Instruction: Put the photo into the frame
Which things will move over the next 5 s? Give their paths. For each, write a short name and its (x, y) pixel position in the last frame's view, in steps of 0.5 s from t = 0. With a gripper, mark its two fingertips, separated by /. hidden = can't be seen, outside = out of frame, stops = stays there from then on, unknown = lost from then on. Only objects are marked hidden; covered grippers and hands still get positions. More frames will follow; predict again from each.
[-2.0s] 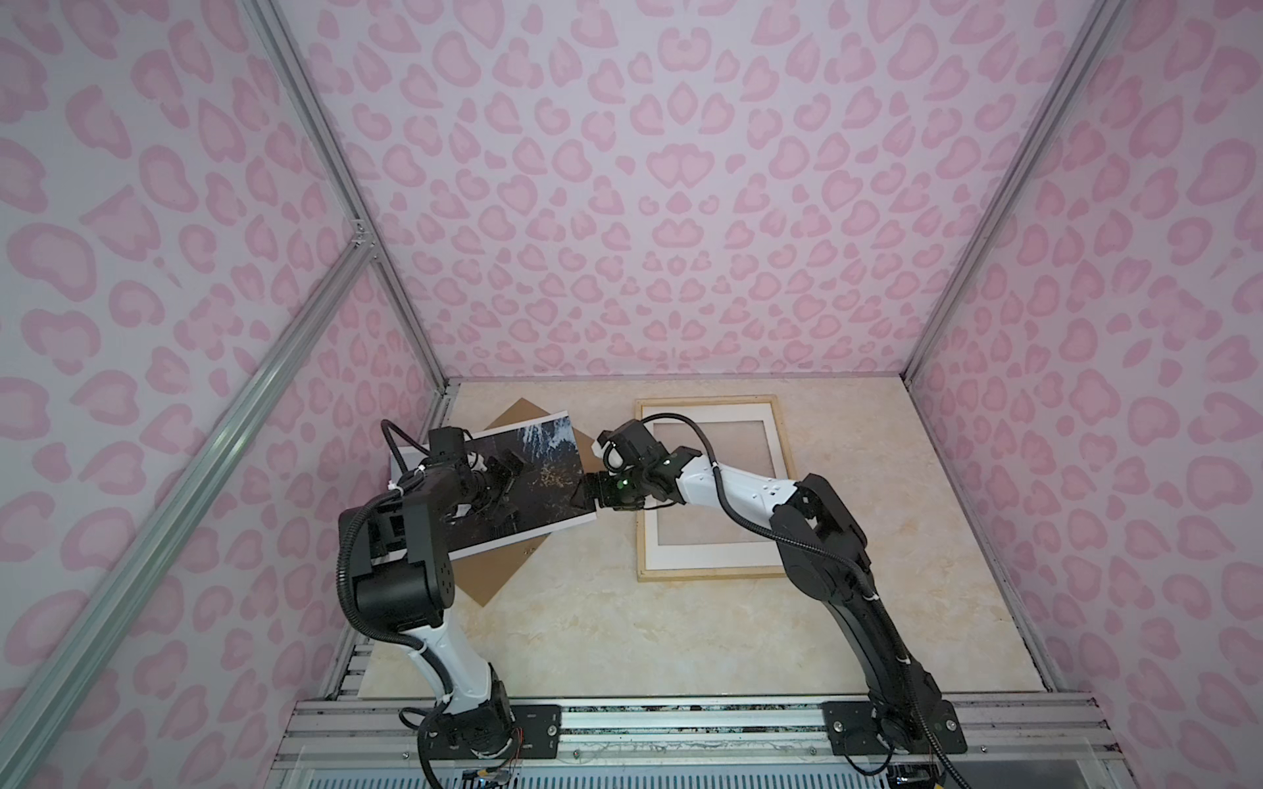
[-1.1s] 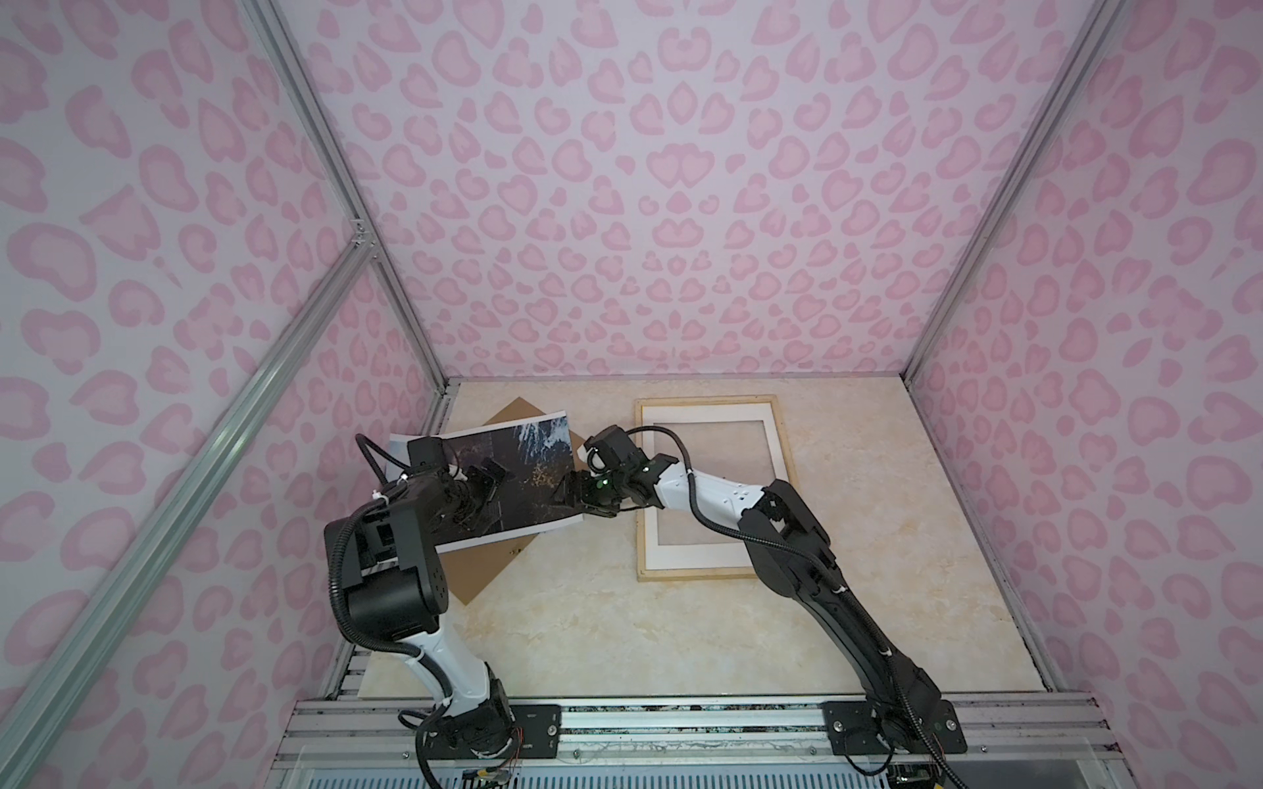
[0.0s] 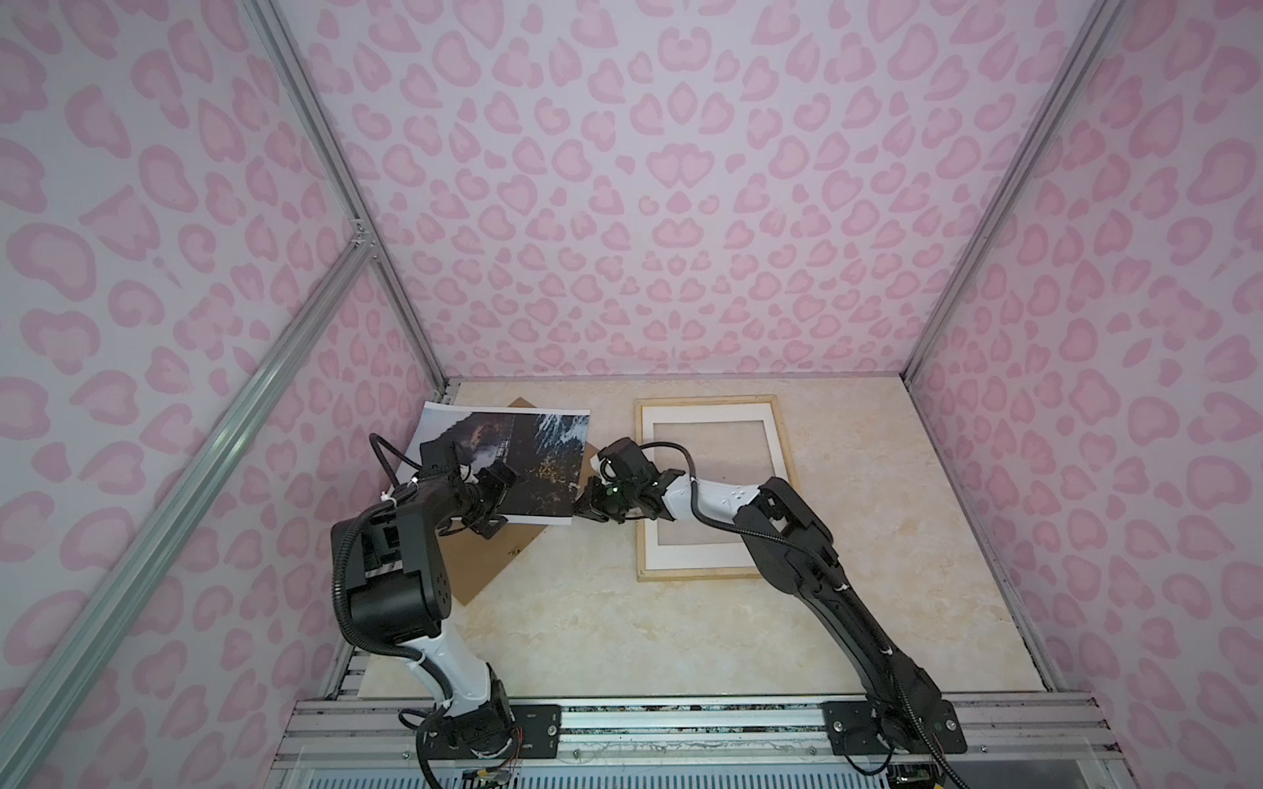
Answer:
photo print: (497, 462) (493, 469) (493, 473) (481, 469) (493, 462) (547, 462) (553, 467) (553, 458) (554, 449) (562, 449) (565, 451)
robot's left gripper: (507, 518)/(527, 478) (500, 532)/(526, 493) (505, 557)/(533, 517) (514, 557)/(543, 520) (508, 516)/(538, 481) (552, 547)/(565, 506) (566, 554)/(559, 507) (559, 512)/(553, 496) (552, 474)/(552, 473) stops
robot's right gripper: (569, 510)/(571, 511) (578, 504)/(579, 505) (581, 504)/(582, 504) (569, 502)/(570, 502) (571, 474)/(572, 475) (617, 460)/(618, 461) (628, 466)/(629, 466) (629, 465)/(630, 466) (642, 462)/(686, 461) (606, 508)/(641, 463) (593, 525)/(610, 493)

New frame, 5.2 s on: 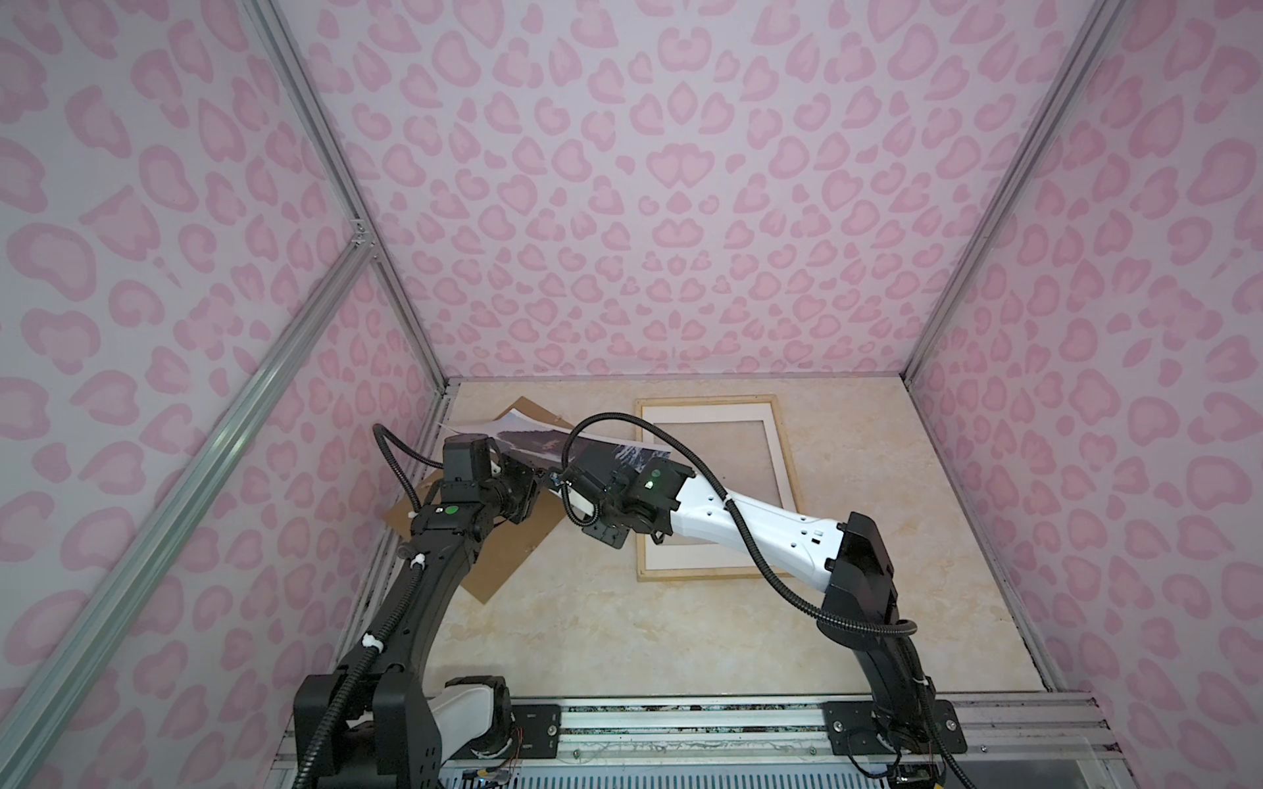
photo print: (564, 450) (565, 450) (568, 453) (589, 457) (662, 417) (699, 433) (721, 441) (722, 440) (697, 394) (639, 438) (699, 485)
robot's left gripper: (546, 472)/(546, 471) (545, 470)/(546, 468) (545, 467)/(545, 465) (529, 455)/(546, 411) (518, 454)/(547, 419) (523, 467)/(552, 433) (525, 474)/(555, 440) stops
robot's right gripper: (598, 519)/(606, 502) (600, 513)/(607, 499) (603, 502)/(606, 496) (619, 467)/(621, 465) (766, 485)/(768, 485) (774, 469)/(775, 470) (732, 464)/(733, 465) (753, 429)/(755, 430) (693, 374)/(695, 375) (679, 425)/(681, 425) (755, 534)/(756, 535)

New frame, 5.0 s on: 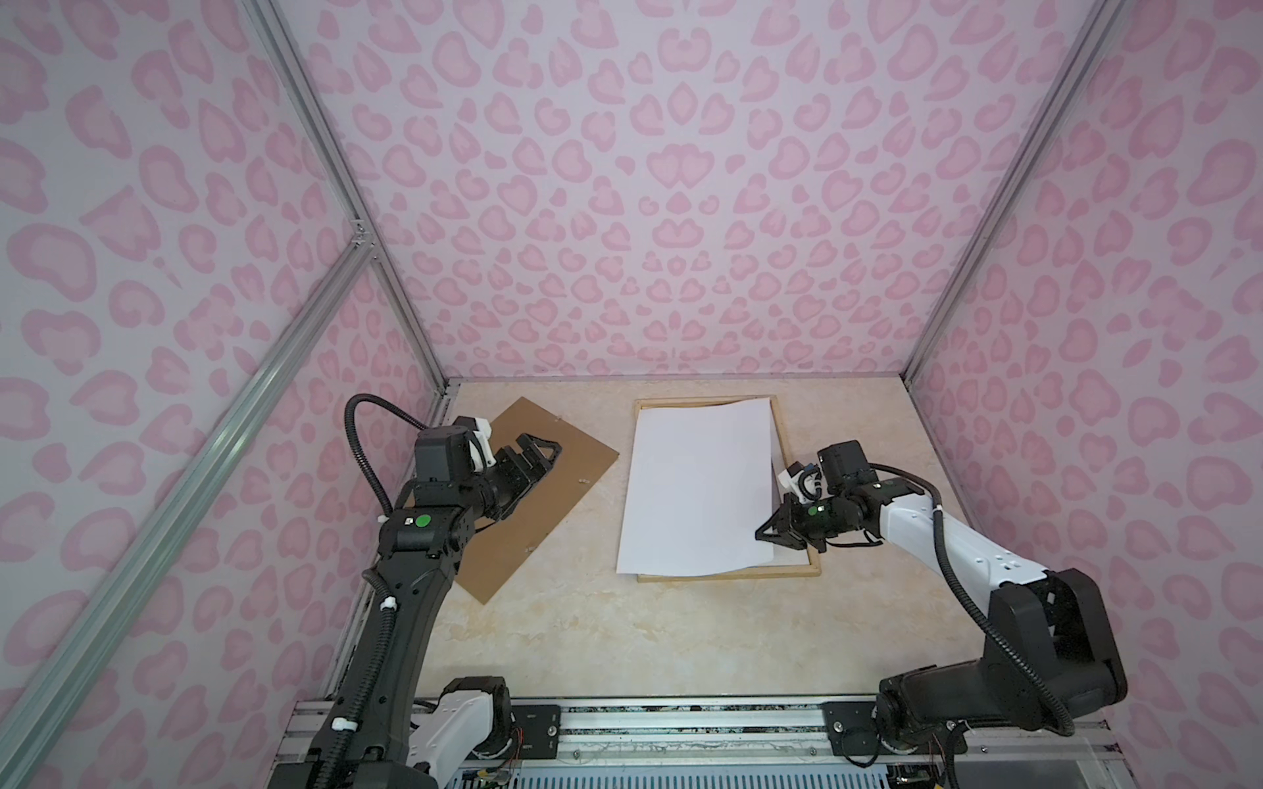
photo print: (699, 485) (708, 481) (710, 481) (713, 482) (715, 482) (716, 483) (716, 483) (725, 481) (736, 481) stops
robot's left gripper: (528, 479)/(558, 446) (529, 485)/(559, 451) (531, 486)/(561, 453) (532, 486)/(562, 454) (532, 486)/(562, 454) (531, 489)/(561, 457) (519, 514)/(544, 477) (521, 523)/(545, 484) (506, 518)/(535, 479) (505, 549)/(539, 514) (557, 537)/(594, 509)
robot's right gripper: (755, 534)/(756, 535) (763, 514)/(764, 514) (777, 521)/(778, 521) (780, 517)/(782, 517) (769, 525)/(780, 527) (767, 506)/(801, 510) (737, 531)/(781, 534) (767, 506)/(810, 522) (753, 487)/(797, 499) (664, 519)/(708, 514) (665, 513)/(709, 510)

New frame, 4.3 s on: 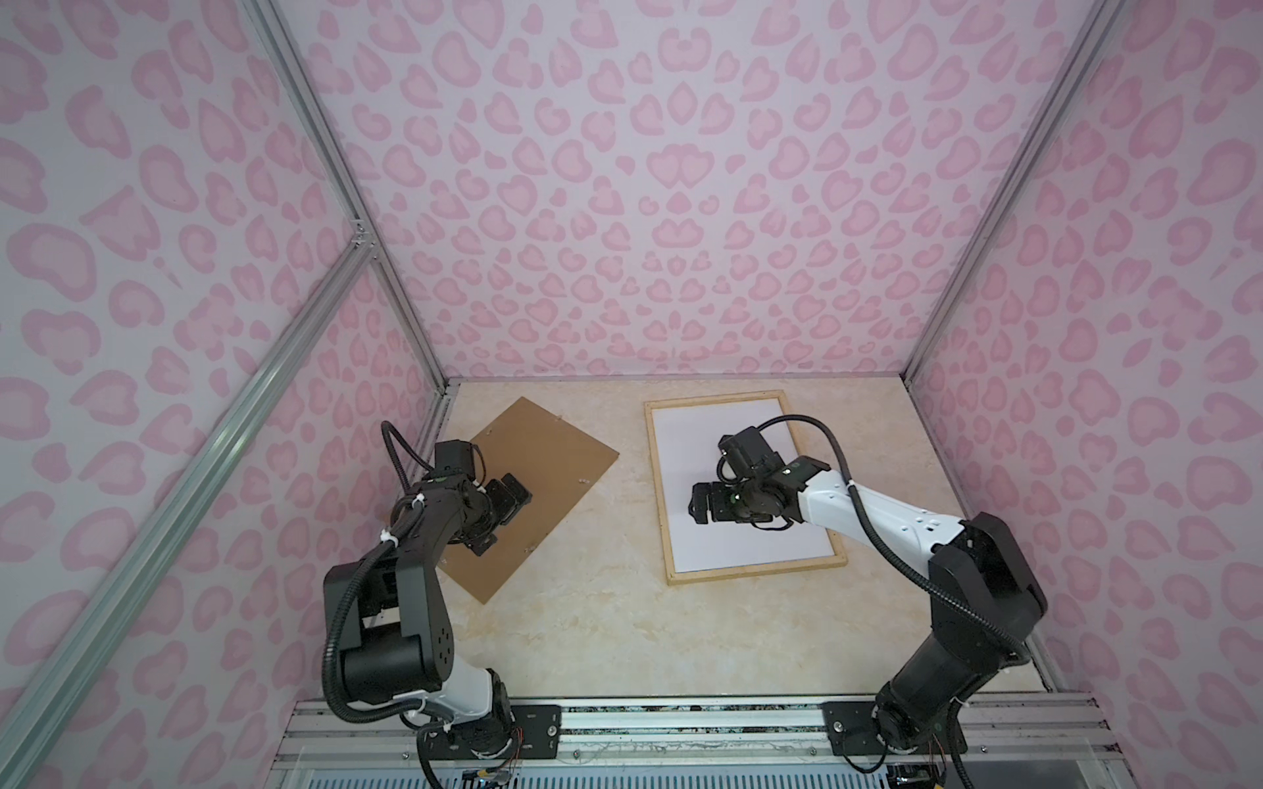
brown backing board: (505, 489) (518, 487) (532, 485) (545, 483) (544, 483) (545, 482) (558, 477) (618, 489) (629, 491) stops
robot's left gripper: (497, 536)/(529, 499) (528, 545)/(565, 514) (595, 516)/(629, 486) (473, 467)/(502, 433) (464, 468)/(493, 438) (480, 471)/(504, 439) (497, 475)/(522, 445) (547, 486)/(572, 457) stops
robot's right gripper: (692, 508)/(737, 507) (659, 515)/(703, 510) (662, 508)/(706, 507) (602, 507)/(645, 509) (593, 474)/(631, 489) (579, 458)/(615, 476) (590, 441)/(626, 461) (651, 447)/(683, 471) (671, 449)/(706, 466) (681, 468)/(701, 477) (684, 467)/(689, 472)

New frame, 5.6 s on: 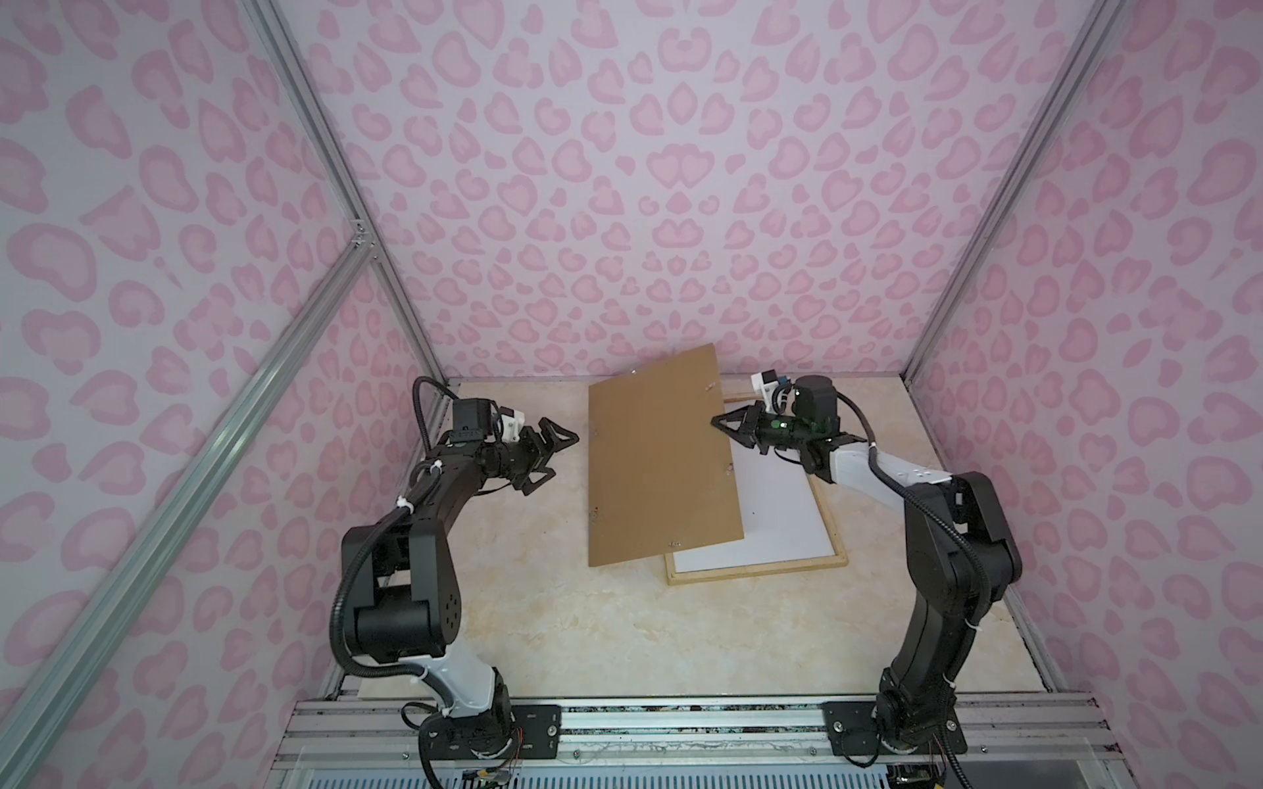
brown backing board: (659, 458) (713, 448) (750, 461) (746, 467) (742, 460) (736, 466) (732, 474) (731, 482) (730, 487) (725, 488) (711, 490)
wooden picture frame: (736, 481) (736, 481) (736, 481) (736, 481) (736, 481) (733, 483) (730, 487) (730, 487) (730, 487) (725, 488) (711, 490)
robot's left gripper: (555, 471)/(578, 438) (603, 501)/(632, 487) (614, 516)/(641, 511) (614, 518)/(641, 514) (615, 520)/(642, 514) (615, 521)/(642, 514) (615, 521)/(642, 514) (614, 519)/(641, 511) (612, 518)/(638, 509) (610, 519)/(646, 504) (622, 505)/(659, 493)
robot's right gripper: (712, 420)/(713, 421) (769, 407)/(770, 408) (800, 417)/(801, 418) (792, 423)/(792, 423) (787, 413)/(787, 414) (782, 426)/(782, 427) (779, 434)/(780, 435) (782, 439)/(789, 450) (788, 443)/(811, 459) (777, 470)/(815, 486) (756, 476)/(790, 486)

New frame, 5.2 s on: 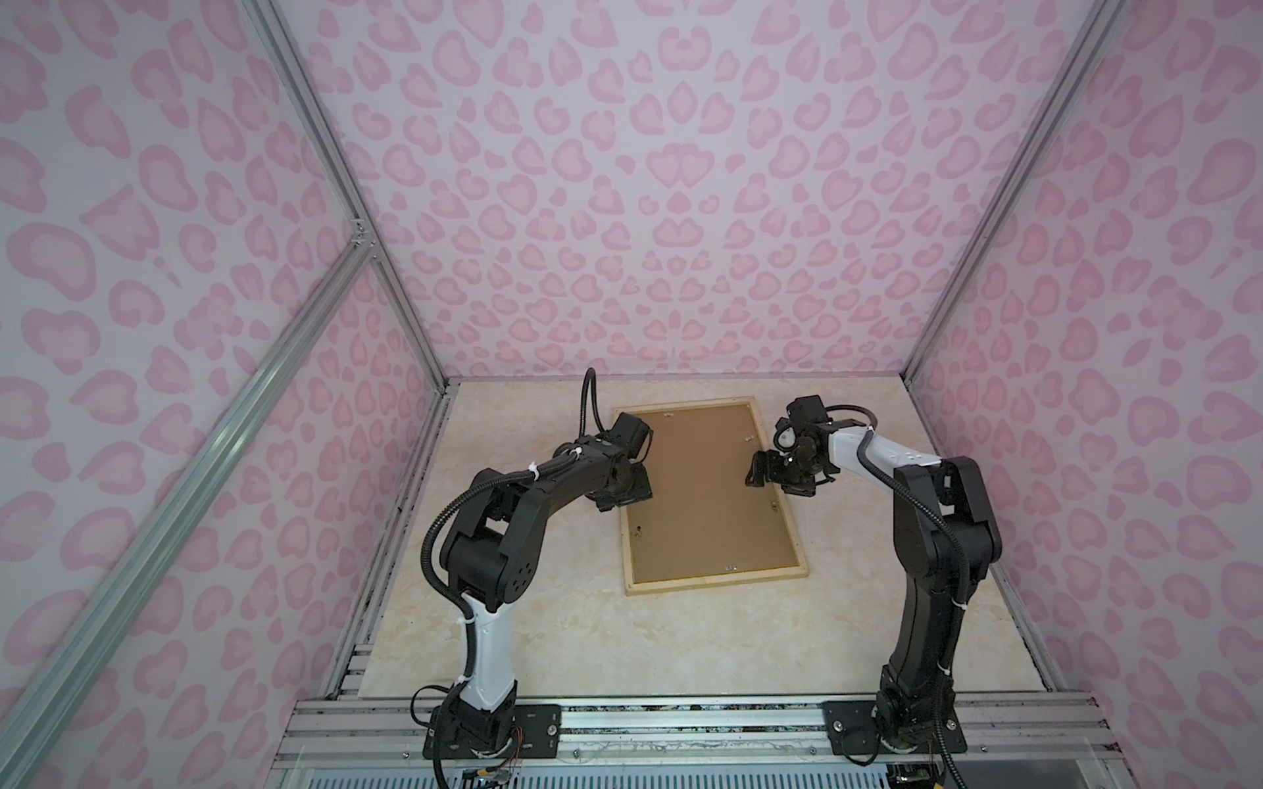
brown backing board: (705, 491) (691, 493) (681, 505) (675, 515) (675, 515) (675, 515) (675, 515) (676, 515) (678, 515) (683, 513) (689, 511)
wooden picture frame: (705, 491) (691, 493) (681, 505) (675, 515) (675, 515) (675, 515) (675, 515) (676, 515) (678, 515) (683, 513) (689, 511)
robot's left gripper: (615, 501)/(643, 493) (607, 507)/(616, 504) (598, 521)/(606, 519) (593, 536)/(601, 534) (594, 535)/(601, 533) (593, 536)/(601, 533) (594, 535)/(601, 533) (595, 536)/(602, 534) (598, 534)/(605, 532) stops
robot's right gripper: (747, 483)/(781, 491) (737, 489)/(770, 496) (733, 500)/(773, 511) (723, 446)/(759, 455) (726, 462)/(758, 462) (718, 455)/(751, 455) (725, 447)/(754, 450) (723, 448)/(744, 451) (727, 450)/(747, 454) (733, 446)/(753, 452) (740, 444)/(754, 450)

